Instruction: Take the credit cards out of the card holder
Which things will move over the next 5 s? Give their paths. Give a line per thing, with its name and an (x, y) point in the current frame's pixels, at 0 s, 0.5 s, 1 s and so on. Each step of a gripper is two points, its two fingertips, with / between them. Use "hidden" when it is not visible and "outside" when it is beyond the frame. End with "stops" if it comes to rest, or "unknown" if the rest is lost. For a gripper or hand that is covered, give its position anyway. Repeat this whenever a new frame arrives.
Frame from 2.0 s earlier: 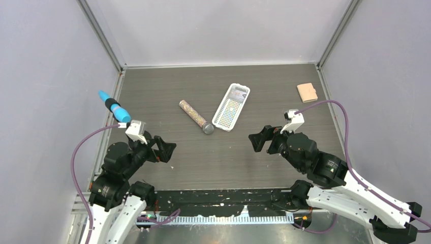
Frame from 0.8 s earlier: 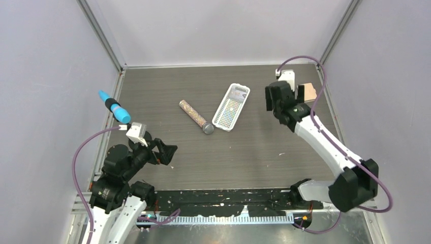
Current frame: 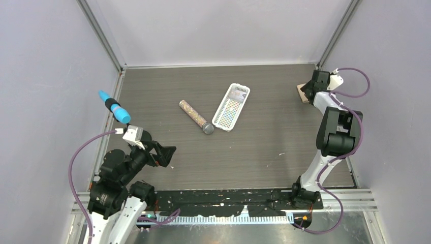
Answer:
tan card holder: (307, 92) (307, 92) (308, 93) (302, 101) (284, 121) (262, 148) (256, 155) (250, 160) stops
robot's right gripper: (306, 91)/(315, 100) (307, 95)/(310, 105) (312, 99)/(312, 99) (308, 103)/(308, 103) (292, 127)/(292, 127) (271, 154)/(271, 154) (265, 165)/(267, 167) (251, 170)/(257, 171) (247, 155)/(262, 154) (248, 161)/(263, 160) (255, 158)/(257, 157)

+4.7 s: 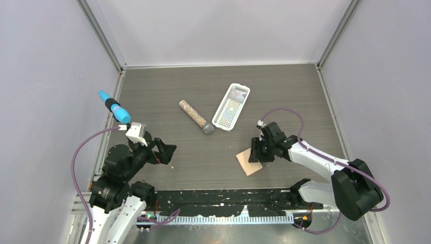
tan card holder: (249, 162) (254, 157) (252, 159) (245, 163) (242, 165) (242, 164) (239, 165) stops
robot's left gripper: (158, 142)/(176, 145) (158, 142)/(176, 145) (158, 142)/(176, 145) (158, 141)/(176, 145) (170, 146)/(185, 151) (190, 156)/(203, 162) (214, 161)/(226, 165) (223, 164)/(232, 168) (231, 162)/(240, 165) (232, 163)/(239, 166) (236, 165)/(236, 165)
robot's right gripper: (250, 161)/(257, 161) (259, 152)/(261, 152) (250, 157)/(252, 156) (228, 171)/(236, 166) (243, 163)/(250, 161) (246, 159)/(254, 158) (242, 160)/(248, 159) (243, 161)/(243, 161) (243, 160)/(243, 160) (244, 164)/(244, 164) (244, 164)/(244, 164)

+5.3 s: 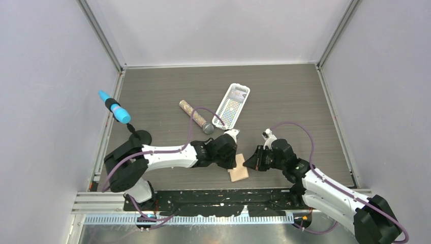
tan card holder: (238, 168) (239, 168) (237, 170) (233, 171) (233, 171) (233, 171) (230, 167) (231, 163) (229, 165) stops
robot's left gripper: (235, 165)/(236, 165) (233, 171)/(233, 171) (227, 172)/(228, 172) (223, 169)/(224, 170) (225, 169)/(225, 169) (224, 168)/(224, 168) (220, 169)/(220, 169) (216, 169)/(216, 169) stops
robot's right gripper: (244, 164)/(245, 164) (246, 165)/(247, 165) (244, 159)/(253, 159) (234, 171)/(250, 166) (226, 176)/(243, 171) (226, 175)/(243, 170) (233, 167)/(249, 164) (249, 160)/(262, 159) (244, 151)/(256, 149) (224, 166)/(234, 162) (221, 169)/(236, 163)

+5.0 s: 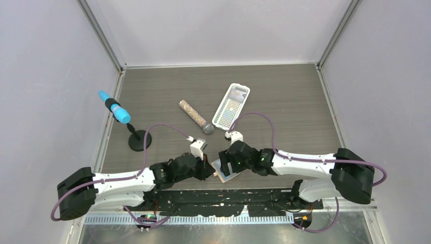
robot's left gripper: (215, 169)/(215, 169) (214, 170)/(214, 170) (211, 170)/(212, 170) (210, 170)/(210, 170) (205, 169)/(205, 169) (204, 166)/(207, 166) (214, 163)/(221, 165) (223, 164)/(229, 165) stops
robot's right gripper: (221, 169)/(236, 163) (221, 172)/(236, 164) (224, 167)/(238, 161) (230, 164)/(242, 160) (238, 163)/(250, 159) (238, 162)/(246, 160) (236, 161)/(241, 160) (234, 163)/(238, 163) stops

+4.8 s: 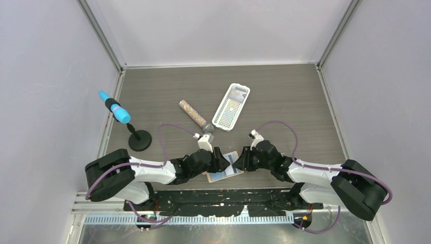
robot's left gripper: (222, 162)/(229, 162) (221, 163)/(228, 163) (224, 163)/(229, 163) (223, 164)/(229, 164) (225, 164)/(230, 163) (226, 163)/(226, 163) (224, 164)/(224, 164) (220, 162)/(221, 162) (218, 162)/(218, 162) (218, 160)/(218, 160) (220, 165)/(220, 165)
robot's right gripper: (233, 165)/(236, 165) (233, 165)/(237, 165) (234, 166)/(237, 166) (235, 167)/(238, 166) (236, 167)/(238, 167) (236, 167)/(238, 167) (236, 166)/(238, 166) (236, 166)/(238, 166) (234, 161)/(239, 158) (225, 161)/(232, 152) (224, 164)/(228, 151)

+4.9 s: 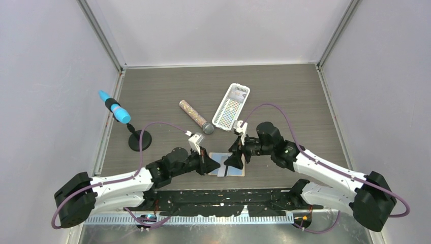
silver credit card with black stripe: (224, 166) (226, 172) (229, 169) (224, 157) (226, 155) (223, 159) (222, 160) (223, 150) (225, 141) (229, 137) (236, 129)
robot's left gripper: (220, 164)/(220, 164) (222, 165)/(222, 165) (214, 160)/(219, 163) (206, 156)/(215, 153) (212, 155)/(218, 149) (217, 150)/(217, 150) (217, 151)/(218, 151) (215, 143)/(215, 143) (218, 134)/(218, 134) (220, 128)/(220, 128) (220, 132)/(222, 127)
robot's right gripper: (224, 163)/(228, 150) (226, 166)/(227, 160) (227, 164)/(227, 164) (226, 158)/(226, 158) (224, 158)/(224, 158) (224, 172)/(226, 161) (228, 160)/(235, 150) (228, 156)/(235, 153) (230, 144)/(236, 142) (232, 139)/(234, 138) (239, 134)/(239, 134)

